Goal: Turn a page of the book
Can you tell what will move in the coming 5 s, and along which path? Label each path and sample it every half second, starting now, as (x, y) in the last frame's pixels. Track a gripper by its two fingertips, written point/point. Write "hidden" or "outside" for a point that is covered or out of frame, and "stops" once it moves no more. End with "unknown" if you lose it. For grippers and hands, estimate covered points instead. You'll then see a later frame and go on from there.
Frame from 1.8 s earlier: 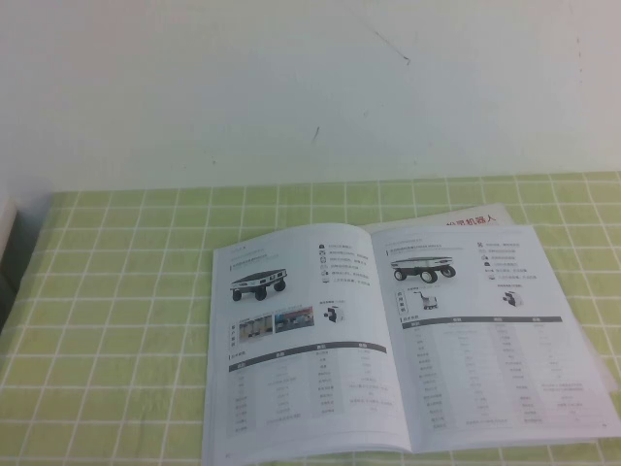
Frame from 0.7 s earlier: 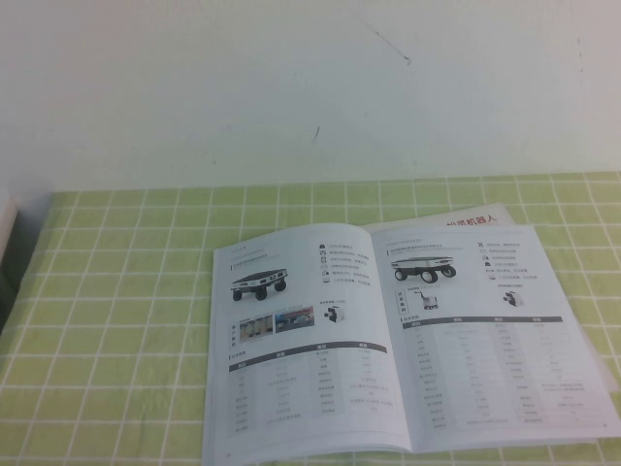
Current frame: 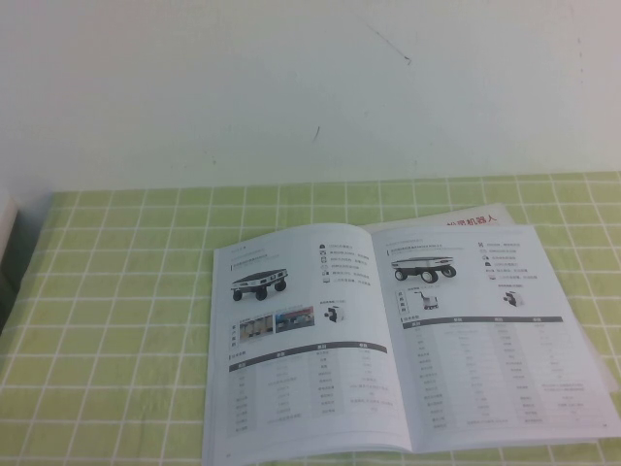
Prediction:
robot's left gripper: outside outside outside (14, 435)/(15, 435) (116, 304)/(116, 304) (297, 277)/(298, 277) (354, 338)/(354, 338) (336, 374)/(336, 374) (334, 380)/(334, 380) (334, 380)/(334, 380) (327, 372)/(327, 372)
robot's right gripper: outside outside outside outside outside outside outside (607, 298)/outside outside outside (602, 369)/outside

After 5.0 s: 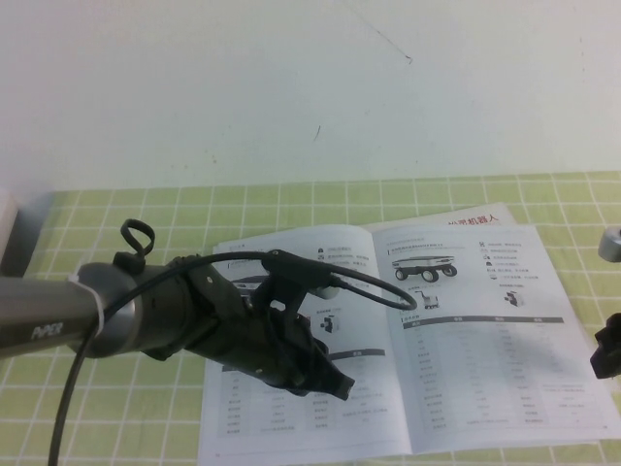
white printed book page: (487, 335) (487, 335) (487, 335) (484, 333) (484, 333) (484, 333) (484, 333) (474, 324) (483, 333) stops
robot's left gripper: (327, 372)/(327, 372) (329, 326)/(329, 326) (352, 308)/(352, 308) (343, 347)/(343, 347) stops
robot's right gripper: (602, 369)/outside (600, 363)/outside (597, 357)/outside (576, 335)/(612, 331) (558, 355)/(594, 355) (553, 353)/(588, 354) (552, 353)/(587, 354) (533, 353)/(564, 355) (505, 339)/(532, 343) (599, 349)/(602, 348) (566, 357)/(587, 353)

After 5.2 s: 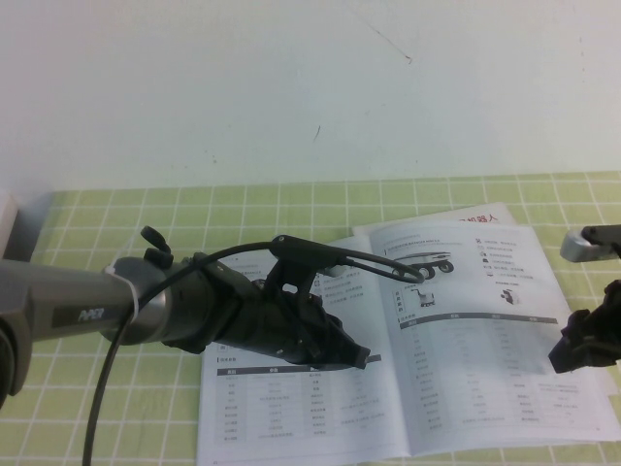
robot's left gripper: (343, 348)/(343, 348) (344, 348)/(344, 348) (344, 349)/(344, 349) (344, 350)/(344, 350) (344, 350)/(344, 350) (346, 352)/(346, 352) (349, 355)/(349, 355) (347, 354)/(347, 354) (346, 372)/(346, 372) (350, 379)/(350, 379) (339, 359)/(339, 359)
robot's right gripper: (558, 363)/(587, 359) (554, 368)/(579, 366) (576, 378)/(601, 374) (566, 374)/(592, 371) (576, 348)/(590, 346) outside outside outside (577, 338)/(606, 338) (569, 342)/(598, 342) (568, 342)/(598, 341)

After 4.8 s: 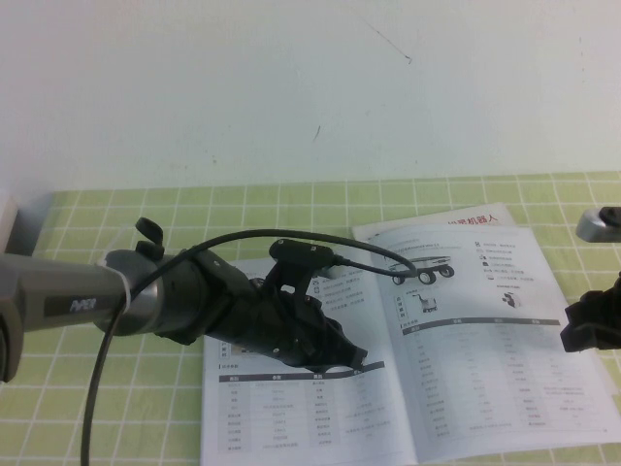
open white catalog book: (400, 348) (394, 350) (391, 351) (391, 351) (391, 350) (391, 348) (391, 344) (391, 340) (391, 337) stops
white printed book page: (487, 339) (481, 342) (477, 343) (475, 341) (473, 338) (463, 328) (447, 310) (432, 298) (431, 292) (429, 285) (428, 283)
robot's left gripper: (346, 370)/(346, 370) (335, 359)/(335, 359) (334, 358)/(334, 358) (334, 358)/(334, 358) (334, 358)/(334, 359) (334, 359)/(334, 359) (334, 359)/(334, 359) (334, 359)/(334, 359) (334, 359)/(334, 359) (334, 359)/(334, 359) (324, 317)/(324, 317)
robot's right gripper: (569, 342)/(598, 341) (564, 339)/(593, 338) (544, 353)/(571, 352) (553, 359)/(581, 358) (544, 359)/(572, 360) (527, 348)/(553, 352) (496, 321)/(519, 327) (476, 300)/(493, 307) (460, 287)/(472, 292) (453, 272)/(462, 277) (453, 272)/(462, 276)

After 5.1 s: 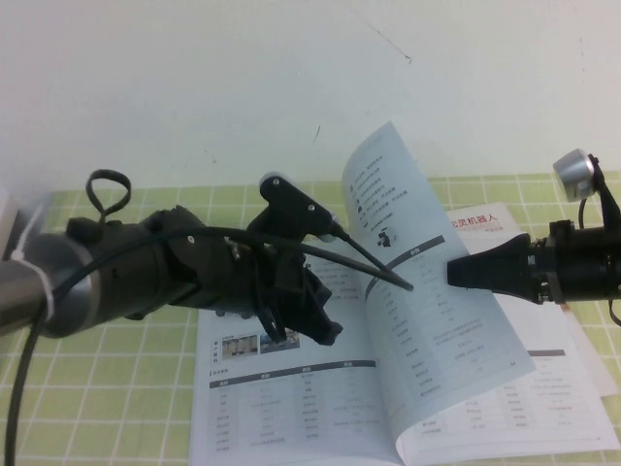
open white catalog book: (391, 332) (391, 332) (391, 332) (391, 332) (391, 330) (391, 330) (391, 325) (385, 320) (378, 320) (374, 321) (373, 322)
white printed book page: (428, 283) (428, 283) (428, 283) (427, 281) (428, 277) (430, 274) (441, 273) (430, 262) (363, 252) (312, 253) (298, 263)
robot's left gripper: (325, 293)/(325, 293) (444, 330)/(444, 330) (525, 431)/(525, 431) (503, 452)/(503, 452) (500, 444)/(500, 444) (500, 442)/(500, 442) (501, 435)/(501, 435) (501, 416)/(501, 416) (455, 357)/(455, 357) (407, 349)/(407, 349) (363, 338)/(363, 338)
robot's right gripper: (453, 272)/(462, 276) (453, 272)/(462, 276) (453, 272)/(462, 276) (453, 272)/(462, 276) (453, 272)/(462, 276) (451, 272)/(460, 276) (487, 256)/(495, 263) (482, 250)/(489, 257) (463, 259)/(469, 263) (476, 284)/(492, 285) (512, 321)/(513, 321)

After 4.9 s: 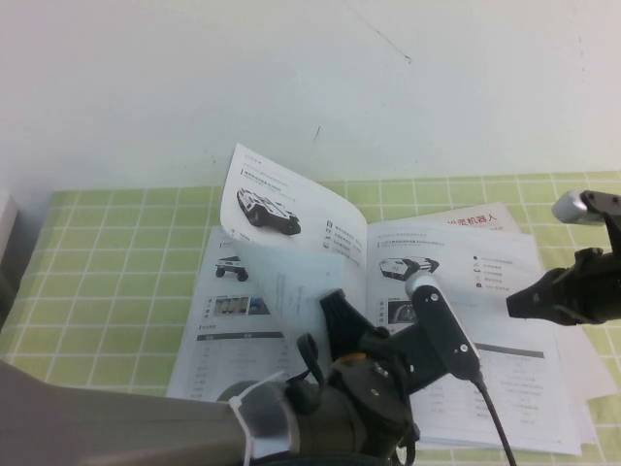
open white catalog book: (373, 321) (373, 323) (374, 325) (377, 326) (382, 325) (390, 325) (390, 332) (390, 329) (390, 327) (390, 330) (390, 332)
white printed book page: (300, 259) (293, 276) (286, 292) (285, 301) (288, 304) (295, 310) (298, 323) (297, 316) (296, 311) (295, 318) (295, 326)
robot's left gripper: (382, 345)/(382, 345) (337, 309)/(337, 309) (310, 274)/(310, 274) (271, 239)/(271, 240) (273, 318)/(273, 318) (272, 326)/(272, 326) (273, 360)/(273, 360) (269, 358)/(269, 358) (349, 308)/(350, 308) (333, 341)/(333, 341) (334, 275)/(334, 275)
robot's right gripper: (512, 309)/(514, 309) (513, 335)/(513, 335) (513, 336)/(513, 336) (511, 337)/(511, 337) (532, 348)/(532, 348) (529, 292)/(529, 292) (445, 290)/(445, 289) (454, 340)/(454, 340) (454, 342)/(454, 342) (453, 342)/(453, 342) (452, 300)/(452, 300)

